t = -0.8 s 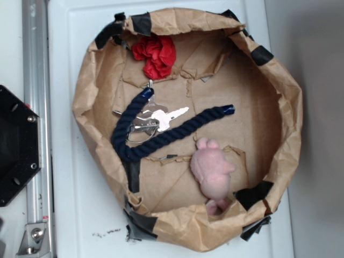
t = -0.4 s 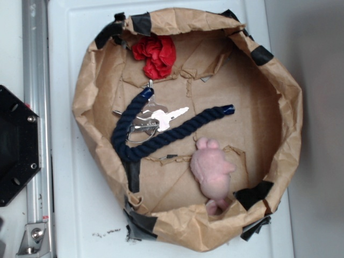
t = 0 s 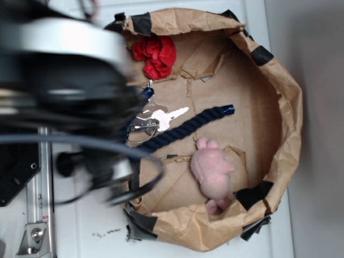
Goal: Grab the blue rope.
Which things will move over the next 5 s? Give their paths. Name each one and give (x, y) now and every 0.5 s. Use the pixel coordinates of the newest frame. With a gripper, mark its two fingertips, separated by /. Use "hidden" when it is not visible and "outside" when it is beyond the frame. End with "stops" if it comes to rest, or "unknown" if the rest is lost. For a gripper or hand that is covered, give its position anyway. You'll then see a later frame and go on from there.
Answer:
pink plush bunny: (212, 173) (212, 173) (211, 173) (211, 173) (212, 173) (212, 173) (212, 173) (212, 173) (216, 172) (219, 171) (219, 170)
black robot gripper: (102, 89)/(99, 129) (147, 109)/(146, 149) (155, 120)/(153, 160) (151, 117)/(144, 157) (143, 102)/(132, 141) (143, 95)/(132, 135) (151, 88)/(140, 128) (171, 80)/(161, 120) (186, 94)/(177, 134) (187, 113)/(181, 139) (182, 125)/(178, 138)

